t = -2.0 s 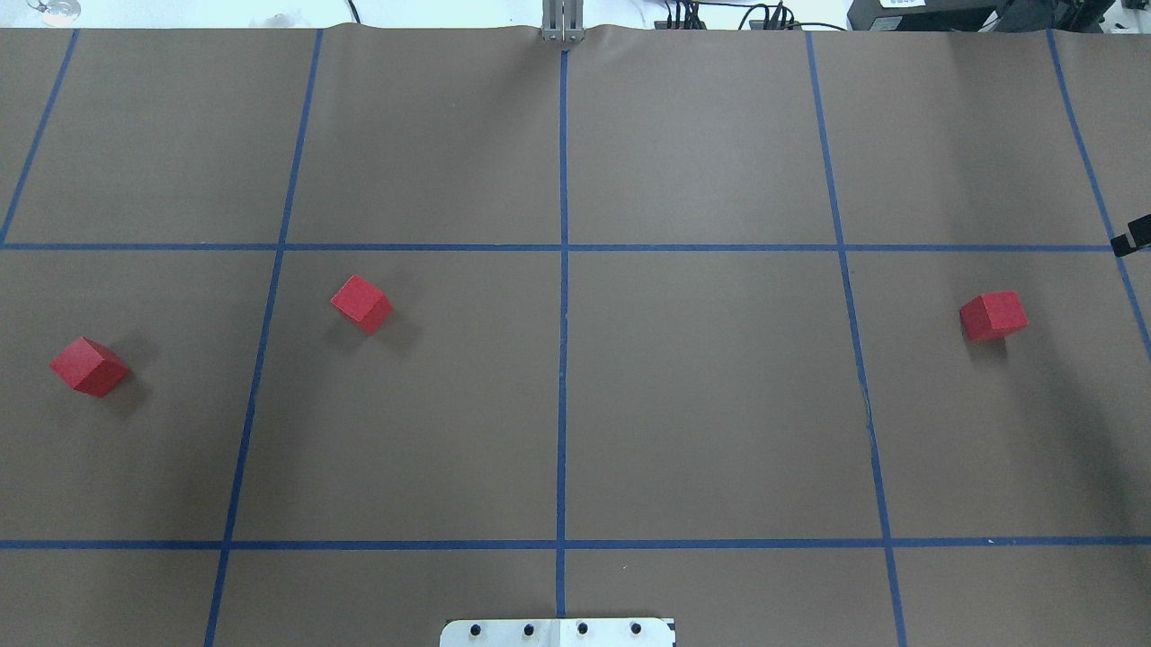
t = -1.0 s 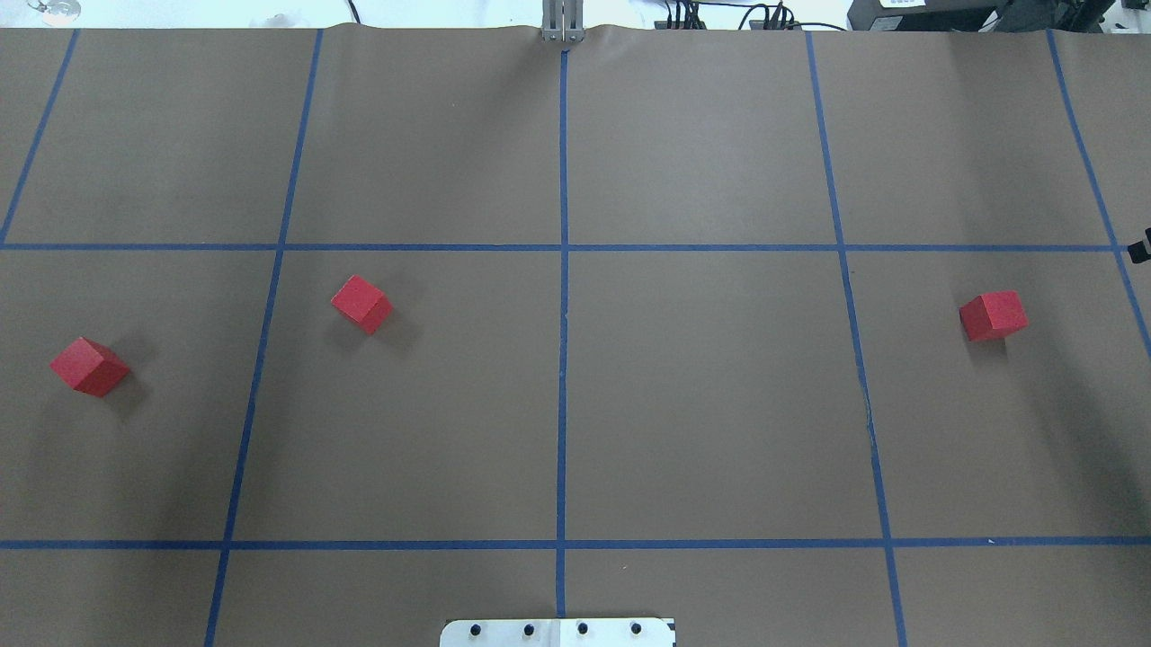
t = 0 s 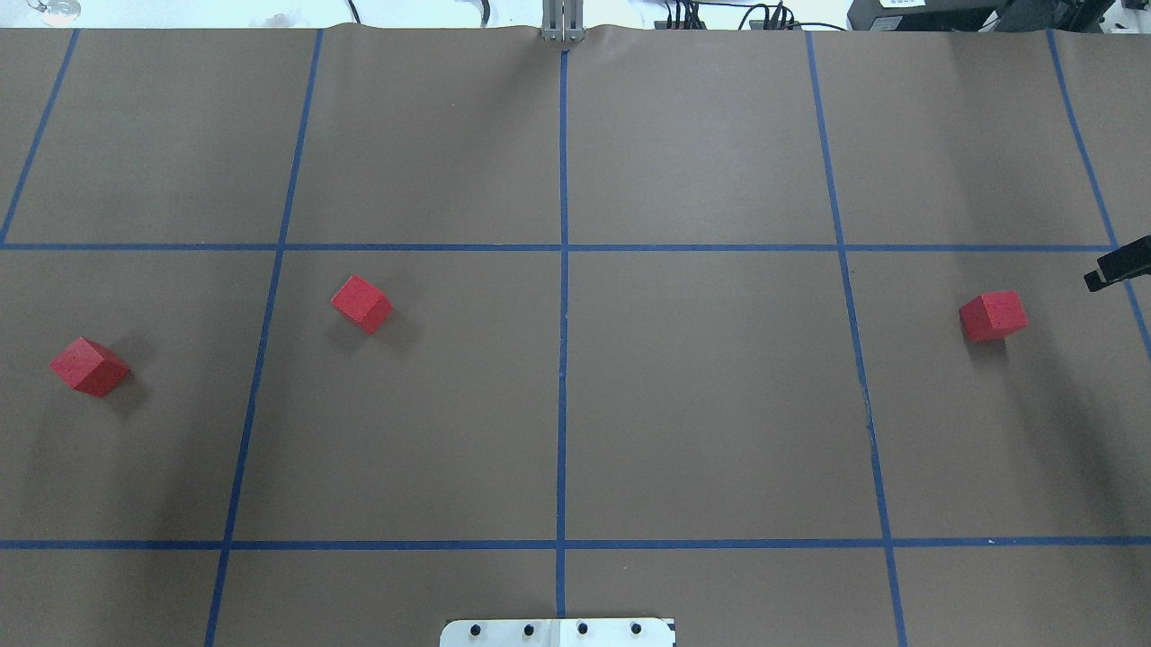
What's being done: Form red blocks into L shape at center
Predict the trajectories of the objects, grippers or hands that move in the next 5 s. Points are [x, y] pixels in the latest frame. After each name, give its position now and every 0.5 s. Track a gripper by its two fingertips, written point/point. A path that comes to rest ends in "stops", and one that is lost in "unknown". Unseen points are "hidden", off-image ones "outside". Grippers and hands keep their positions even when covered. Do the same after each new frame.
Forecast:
red cube: [993, 316] [993, 316] [993, 316] [993, 316] [993, 316] [993, 317] [980, 304] [899, 265] [711, 295] [597, 344] [566, 377]
robot's right gripper: [1095, 281]/outside [1044, 299]/[1106, 288] [1000, 300]/[1060, 288] [980, 299]/[1041, 289] [977, 311]/[1038, 300] [974, 325]/[1033, 314] [976, 317]/[1010, 310] [883, 264]/[921, 264] [680, 300]/[719, 305] [568, 358]/[607, 362] [545, 387]/[584, 390]

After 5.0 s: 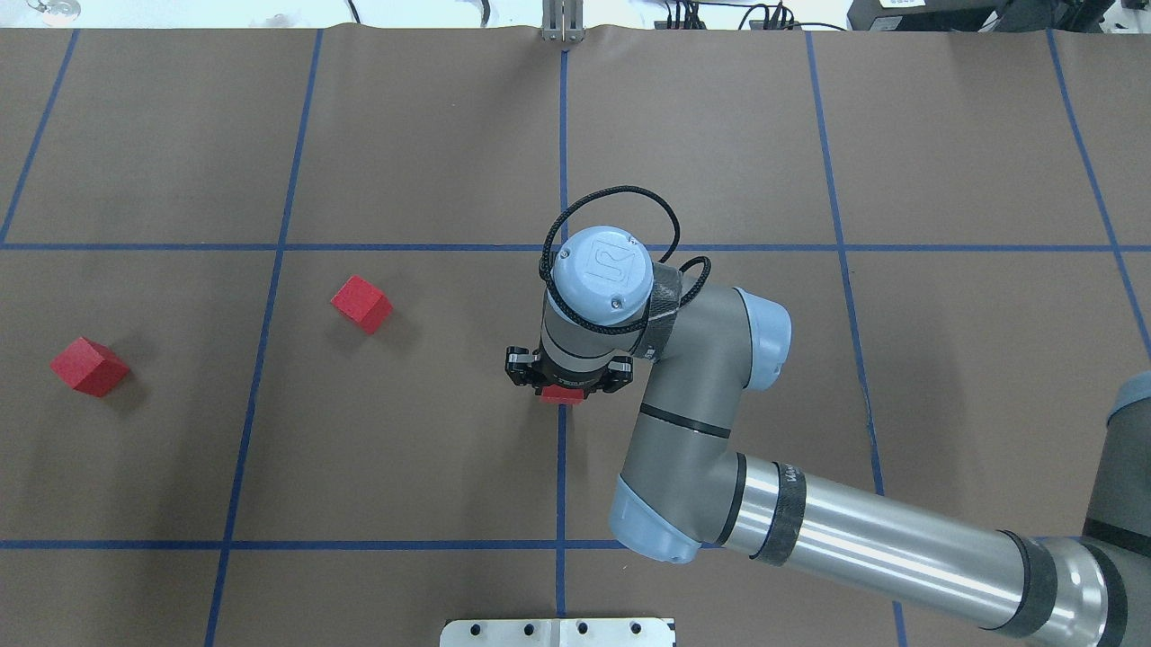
robot's left gripper: outside outside outside outside outside outside outside [130, 309]/[194, 277] [298, 324]/[353, 276] [347, 321]/[394, 272] [341, 328]/[388, 280]
robot's right gripper: [545, 388]/[584, 391] [548, 397]/[587, 399] [549, 400]/[588, 402] [550, 402]/[588, 403] [547, 402]/[586, 403] [537, 401]/[595, 403] [542, 384]/[612, 388] [643, 331]/[716, 338] [702, 315]/[774, 319] [712, 317]/[784, 321] [713, 316]/[785, 320]

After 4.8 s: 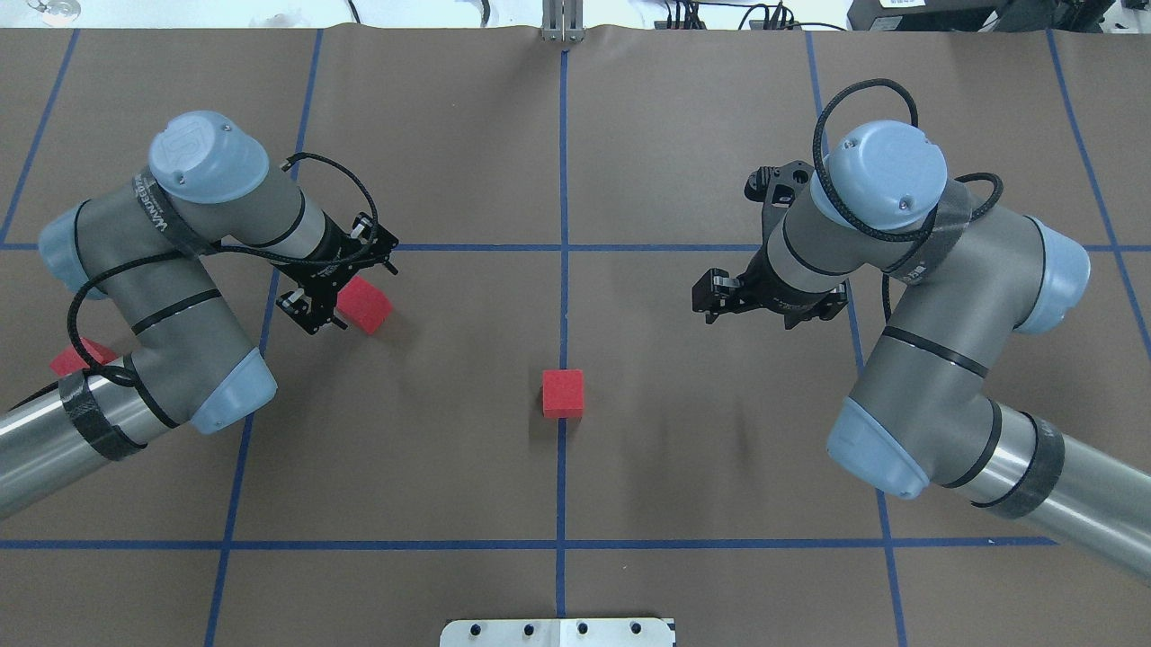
red cube: [362, 304] [362, 304] [368, 302] [421, 270] [486, 295] [552, 319] [577, 339] [569, 348] stops
robot's left gripper: [347, 324]/[393, 275] [337, 330]/[383, 282] [358, 316]/[386, 287] [413, 281]/[442, 255] [483, 308]/[521, 292] [555, 322]/[594, 316] [561, 339]/[600, 335] [555, 346]/[593, 342] stops
robot's right gripper: [713, 317]/[785, 321] [713, 316]/[785, 320] [713, 316]/[785, 320] [715, 315]/[787, 319] [735, 301]/[807, 305] [755, 296]/[828, 299] [762, 298]/[834, 301] stops

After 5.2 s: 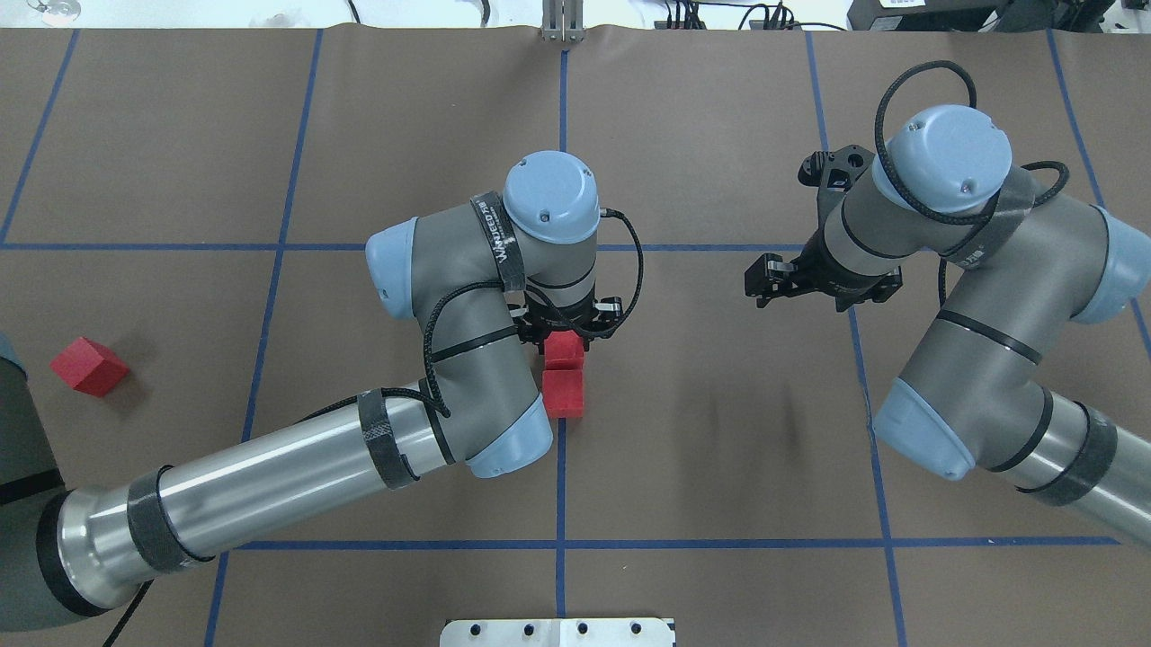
robot's left gripper: [548, 349]/[586, 347] [547, 349]/[585, 347] [533, 357]/[572, 355] [534, 363]/[573, 361] [540, 363]/[578, 361] [540, 364]/[578, 362] [541, 365]/[580, 364] [542, 367]/[581, 366] [544, 367]/[582, 366] [545, 369]/[583, 369] [548, 378]/[587, 378]

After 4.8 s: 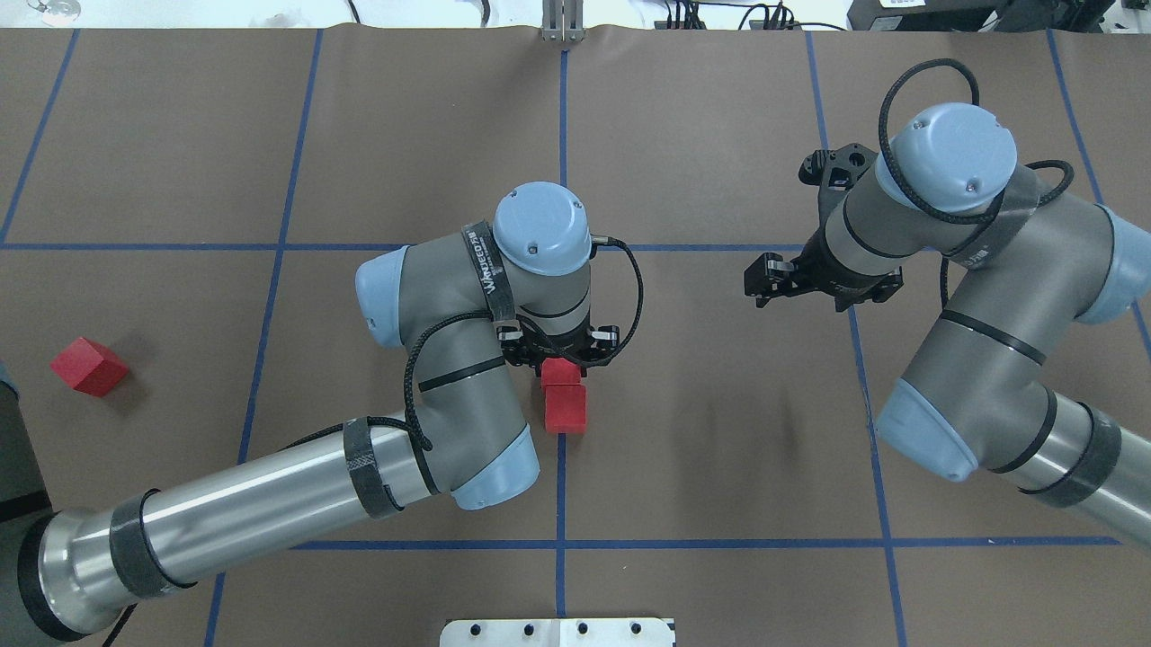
robot's left gripper: [546, 372]/[584, 372] [540, 379]/[596, 378] [528, 358]/[597, 356] [399, 343]/[468, 345] [179, 331]/[247, 350] [68, 325]/[125, 360] [60, 347]/[109, 385] [62, 351]/[110, 387] [69, 348]/[117, 383] [76, 345]/[122, 379] [88, 346]/[126, 373]

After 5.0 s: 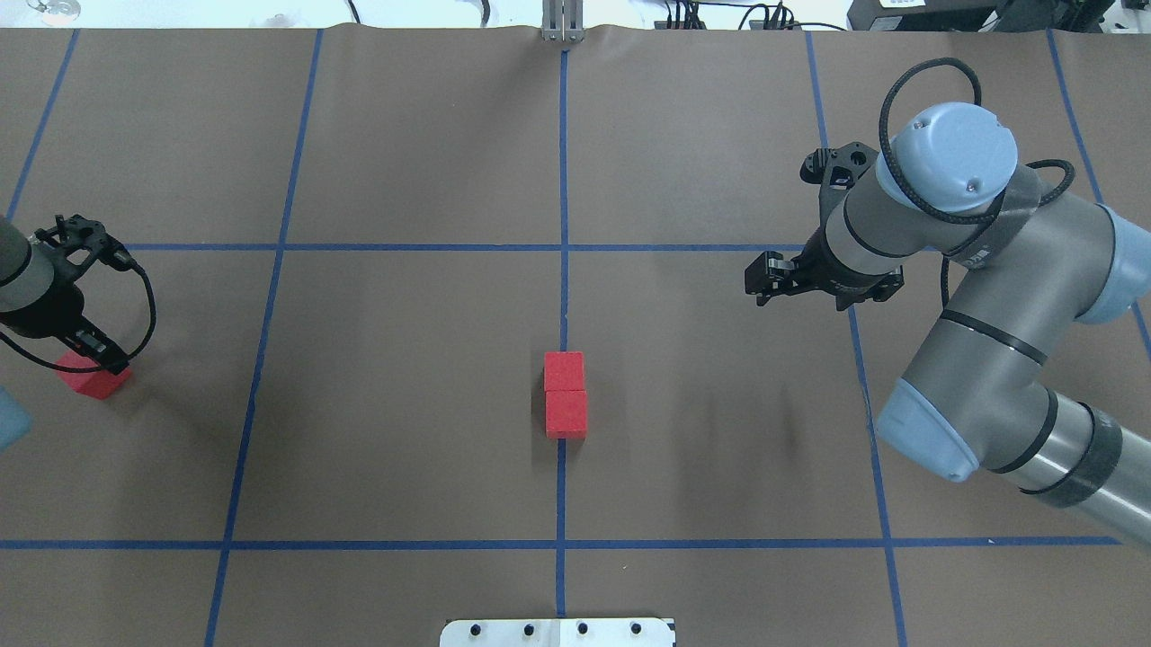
red cube: [94, 368] [106, 338] [164, 321] [256, 320] [408, 349] [445, 340] [482, 332] [502, 339] [501, 359] [510, 370] [514, 376]
robot's left gripper: [91, 346]/[126, 371] [98, 311]/[129, 330] [118, 289]/[163, 293] [243, 312]/[288, 294] [389, 357]/[421, 327] [464, 352]/[471, 315] [483, 348]/[482, 310] [494, 364]/[491, 326] [491, 382]/[487, 344] [500, 397]/[495, 359] [504, 399]/[499, 361]
robot's right gripper: [764, 299]/[836, 302] [764, 298]/[836, 302] [766, 296]/[839, 299] [774, 290]/[846, 294] [805, 276]/[878, 283] [816, 275]/[890, 282] stops

